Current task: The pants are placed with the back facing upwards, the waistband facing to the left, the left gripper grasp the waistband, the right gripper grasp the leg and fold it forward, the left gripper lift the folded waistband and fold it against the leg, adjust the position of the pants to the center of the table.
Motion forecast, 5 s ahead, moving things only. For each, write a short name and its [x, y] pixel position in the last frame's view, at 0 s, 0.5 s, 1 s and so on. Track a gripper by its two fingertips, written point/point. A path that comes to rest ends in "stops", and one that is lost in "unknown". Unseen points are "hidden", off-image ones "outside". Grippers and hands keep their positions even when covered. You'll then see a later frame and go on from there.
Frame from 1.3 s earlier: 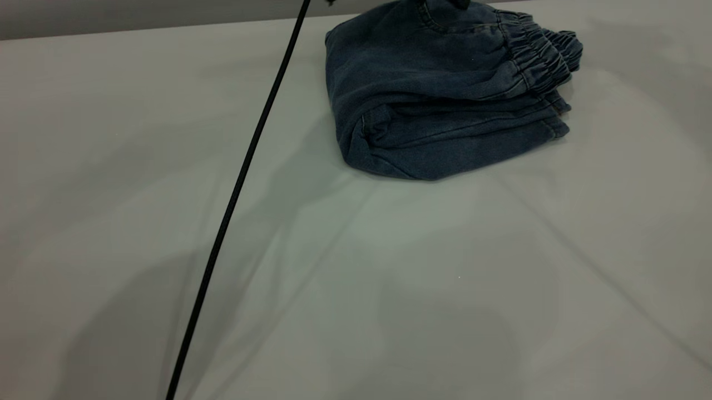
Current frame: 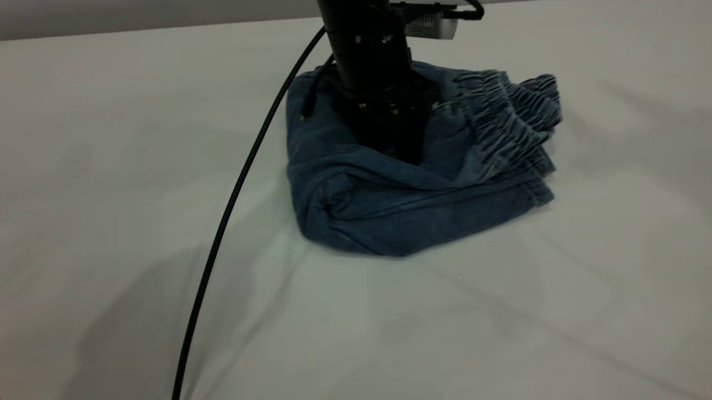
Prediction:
black robot gripper: [380, 153]/[415, 163] [382, 69]/[422, 81] [398, 20]/[439, 31] outside outside outside outside outside outside outside outside

